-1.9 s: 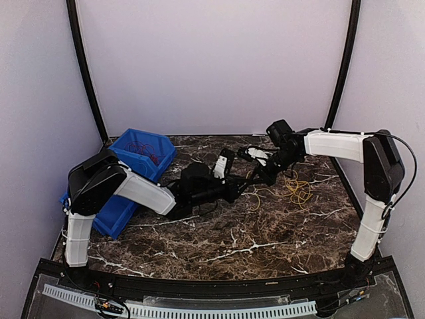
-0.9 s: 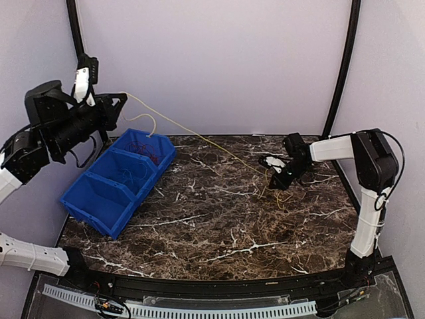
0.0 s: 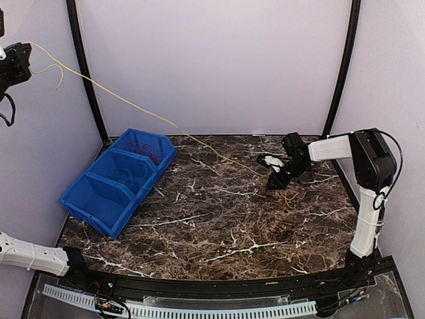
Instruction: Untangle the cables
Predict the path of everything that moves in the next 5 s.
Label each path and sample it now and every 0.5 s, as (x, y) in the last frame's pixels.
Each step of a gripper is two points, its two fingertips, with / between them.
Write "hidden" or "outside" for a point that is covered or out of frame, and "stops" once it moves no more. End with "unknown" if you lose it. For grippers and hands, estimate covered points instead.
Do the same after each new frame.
long yellow cable: (150, 114) (175, 158) (180, 167) (185, 176) (189, 182) (189, 184) (190, 185) (190, 184) (188, 184) (133, 168) (97, 178)
robot's left gripper: (32, 46)/(32, 46) (93, 74)/(94, 75) (140, 124)/(141, 124) (141, 129)/(142, 129) (145, 131)/(146, 131) (147, 135)/(148, 135) (149, 138)/(149, 138) (150, 138)/(151, 139) (150, 140)/(151, 140) (96, 116)/(96, 116) (36, 100)/(37, 99)
robot's right gripper: (268, 188)/(271, 184) (268, 190)/(272, 185) (259, 187)/(263, 179) (241, 188)/(244, 178) (250, 196)/(253, 185) (254, 200)/(256, 187) (258, 198)/(260, 185) (251, 195)/(252, 184) (245, 187)/(246, 187) (194, 161)/(194, 161) (132, 181)/(132, 180)

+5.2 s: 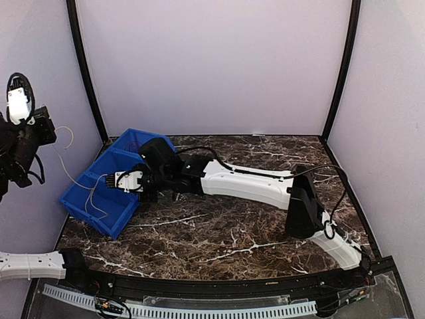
long yellow cable: (82, 182) (85, 189) (95, 200) (104, 208) stops
short yellow cable: (282, 196) (282, 196) (282, 196) (282, 196) (282, 196) (282, 196) (282, 196) (282, 196) (282, 196) (278, 192) (274, 177)
robot's left gripper: (47, 108)/(48, 108) (69, 128)/(70, 127) (84, 159)/(85, 159) (100, 186)/(102, 186) (94, 184)/(109, 187) (132, 158)/(146, 161) (190, 179)/(202, 182) (227, 190)/(238, 194) (230, 192)/(240, 195) (231, 191)/(242, 194) (253, 187)/(266, 200)
robot's right gripper: (126, 190)/(126, 190) (118, 226)/(116, 204) (182, 214)/(180, 182) (240, 182)/(246, 158) (267, 184)/(276, 165) (285, 181)/(295, 171) (291, 196)/(300, 186) (303, 204)/(312, 193) (305, 208)/(311, 202) (306, 195)/(307, 195) (300, 147)/(300, 146)

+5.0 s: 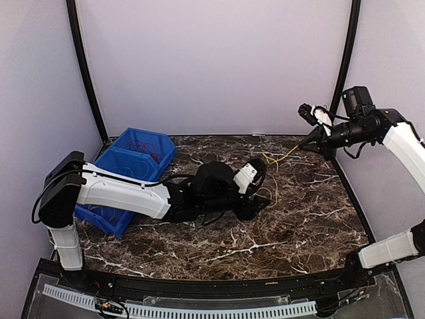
short yellow cable: (274, 175) (271, 174) (219, 152) (167, 134) (126, 144) (112, 178) (104, 203) (103, 200) (101, 198) (103, 205) (105, 208)
robot's left gripper: (255, 187)/(268, 200) (262, 174)/(272, 182) (229, 171)/(229, 172) (161, 118)/(161, 118) (117, 127)/(118, 127) (97, 167)/(98, 167) (98, 184)/(98, 184) (86, 171)/(86, 170) (85, 175)/(86, 175) (90, 187)/(90, 187) (90, 195)/(100, 189)
robot's right gripper: (299, 147)/(299, 146) (294, 139)/(295, 138) (297, 139)/(298, 139) (285, 183)/(288, 172) (280, 195)/(284, 184) (281, 198)/(285, 187) (281, 199)/(285, 188) (281, 202)/(284, 192) (281, 204)/(284, 194) stops

